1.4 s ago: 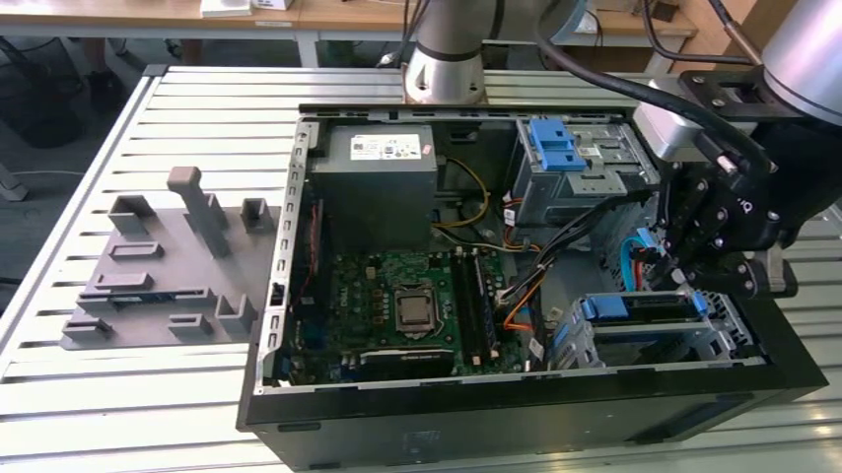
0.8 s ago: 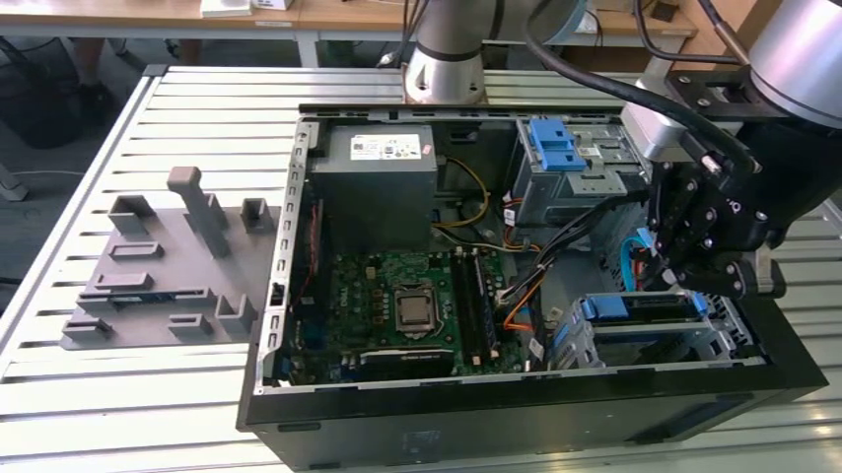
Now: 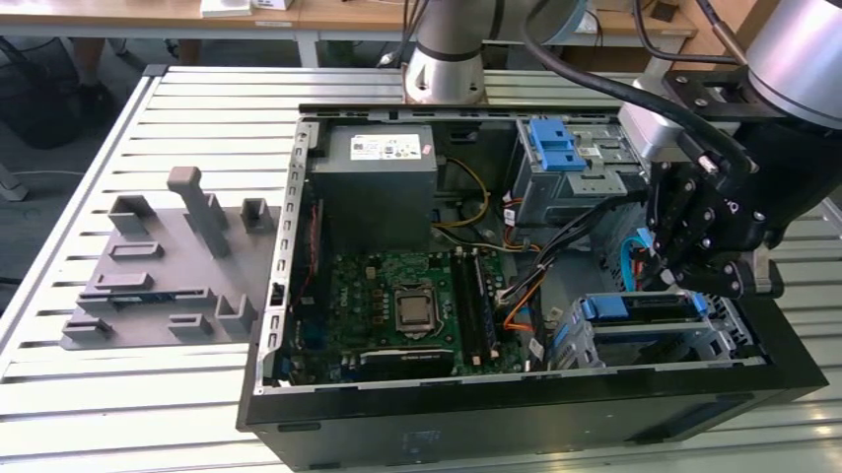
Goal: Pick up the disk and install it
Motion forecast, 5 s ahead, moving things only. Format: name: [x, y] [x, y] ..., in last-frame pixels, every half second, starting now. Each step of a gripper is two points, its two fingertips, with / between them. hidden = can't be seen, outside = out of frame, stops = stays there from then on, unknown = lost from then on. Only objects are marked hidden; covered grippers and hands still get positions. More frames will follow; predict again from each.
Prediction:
gripper: [653, 285]/[653, 286] [654, 285]/[654, 285] [655, 285]/[655, 285] [656, 285]/[657, 285] [661, 284]/[661, 285] [666, 284]/[667, 285] [670, 284]/[670, 285] [673, 284]/[673, 285] [676, 284]/[676, 284] stops

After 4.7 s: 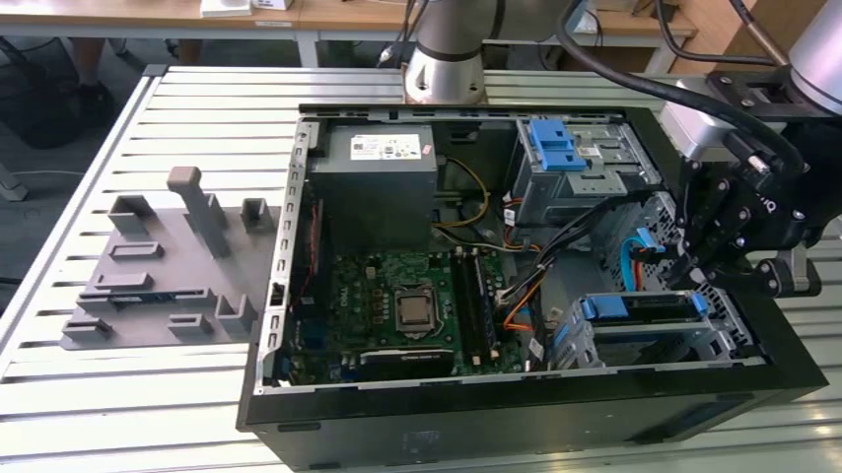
gripper: [681, 283]/[681, 284] [682, 283]/[682, 284] [683, 283]/[683, 284] [688, 283]/[688, 284] [690, 283]/[691, 283] [688, 275]/[688, 276] [687, 271]/[687, 272] [686, 269]/[687, 270] stops

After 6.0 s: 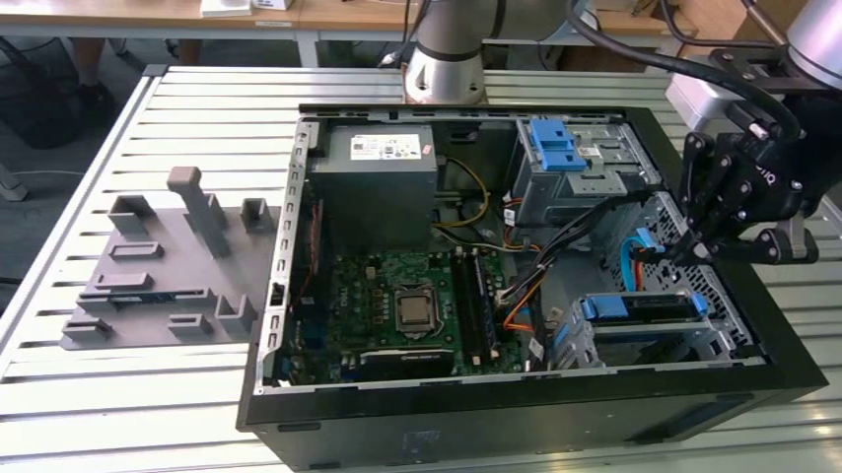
gripper: [685, 260]/[685, 261] [685, 258]/[685, 259] [685, 255]/[686, 256] [684, 250]/[684, 251] [682, 246]/[683, 247] [682, 246]/[682, 246] [681, 244]/[683, 248] [674, 232]/[684, 250] [674, 236]/[685, 254] stops

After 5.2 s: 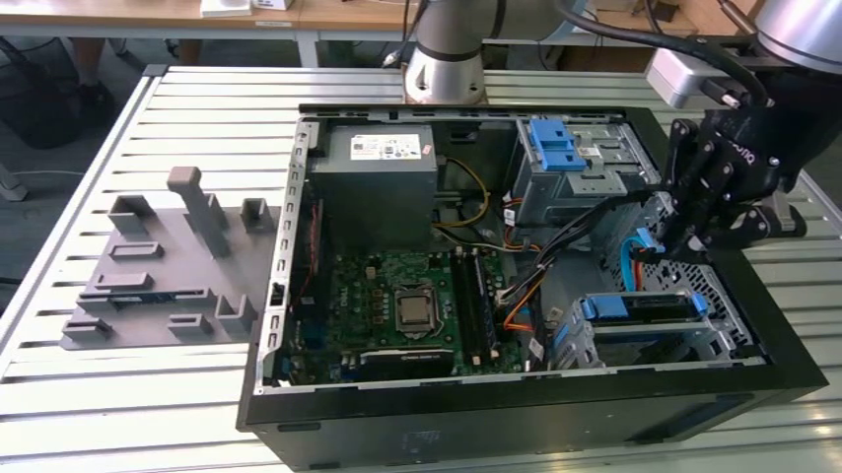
gripper: [671, 241]/[682, 258] [671, 244]/[682, 260] [674, 250]/[678, 255] [670, 244]/[673, 249] [671, 251]/[674, 257] [670, 259]/[673, 265] [670, 264]/[673, 270] [672, 271]/[675, 277] [672, 279]/[676, 286] stops

